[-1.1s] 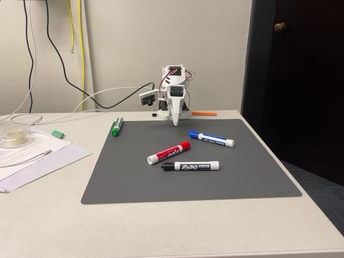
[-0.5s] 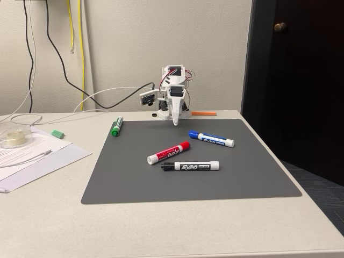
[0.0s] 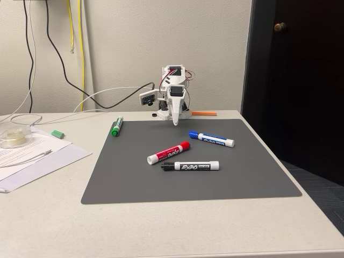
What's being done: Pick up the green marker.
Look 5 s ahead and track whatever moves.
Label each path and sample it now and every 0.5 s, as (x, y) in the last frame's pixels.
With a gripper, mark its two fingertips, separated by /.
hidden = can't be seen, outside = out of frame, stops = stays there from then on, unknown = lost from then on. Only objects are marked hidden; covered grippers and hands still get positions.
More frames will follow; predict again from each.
white robot gripper: (176, 125)/(175, 123) (176, 123)/(175, 121) (167, 109)/(165, 108) (141, 97)/(138, 96) (118, 97)/(113, 95) (118, 106)/(110, 105) (123, 114)/(110, 112) (127, 123)/(109, 119) (130, 129)/(110, 124) stops

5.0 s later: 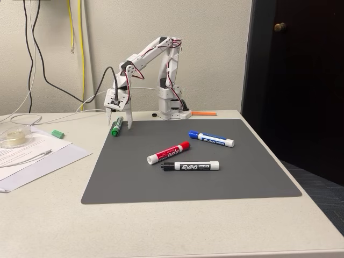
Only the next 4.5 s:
green marker: (118, 126) (118, 126) (125, 126) (122, 126) (120, 126) (134, 125) (163, 104) (174, 82) (177, 73) (180, 70)
white robot gripper: (129, 129)/(109, 125) (131, 128)/(110, 125) (132, 128)/(118, 126) (126, 128)/(117, 127) (125, 128)/(117, 127) (139, 126)/(132, 125) (165, 104)/(158, 98) (176, 81)/(174, 84) (177, 70)/(177, 77) (180, 67)/(180, 74)

